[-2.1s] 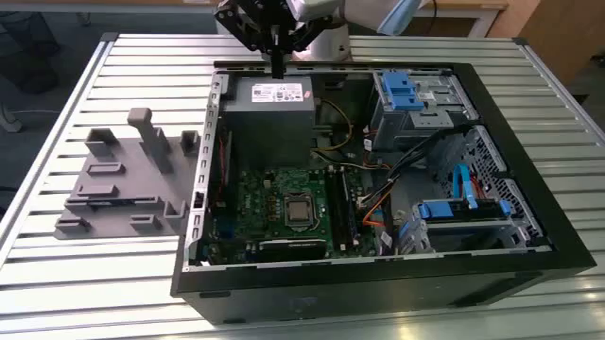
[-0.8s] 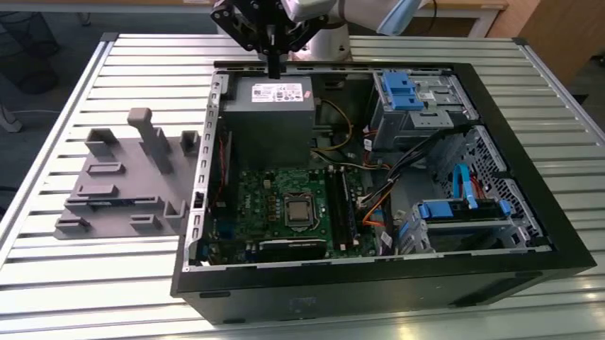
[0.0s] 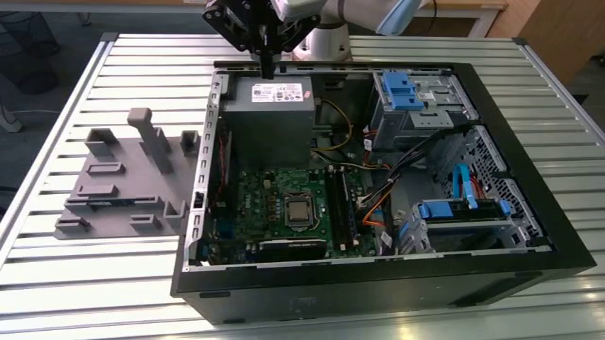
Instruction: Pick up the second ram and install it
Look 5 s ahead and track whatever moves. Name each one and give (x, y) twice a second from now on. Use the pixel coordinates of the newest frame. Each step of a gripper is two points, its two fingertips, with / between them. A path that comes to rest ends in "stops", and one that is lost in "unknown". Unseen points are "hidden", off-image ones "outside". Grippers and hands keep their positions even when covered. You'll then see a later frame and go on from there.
gripper: (267, 77)/(267, 77) (266, 77)/(266, 77) (264, 77)/(263, 77) (262, 77)/(262, 77) (260, 77)/(260, 77) (259, 77)/(258, 77) (258, 77)/(257, 77) stops

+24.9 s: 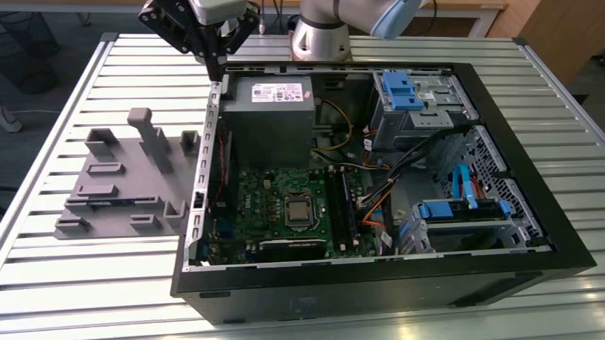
gripper: (217, 79)/(216, 79) (216, 79)/(215, 79) (216, 79)/(216, 79) (217, 79)/(217, 79) (218, 79)/(218, 79) (219, 78)/(218, 78) (220, 78)/(219, 78) (221, 78)/(220, 78) (219, 68)/(218, 68) (218, 65)/(218, 65) (231, 68)/(231, 68)

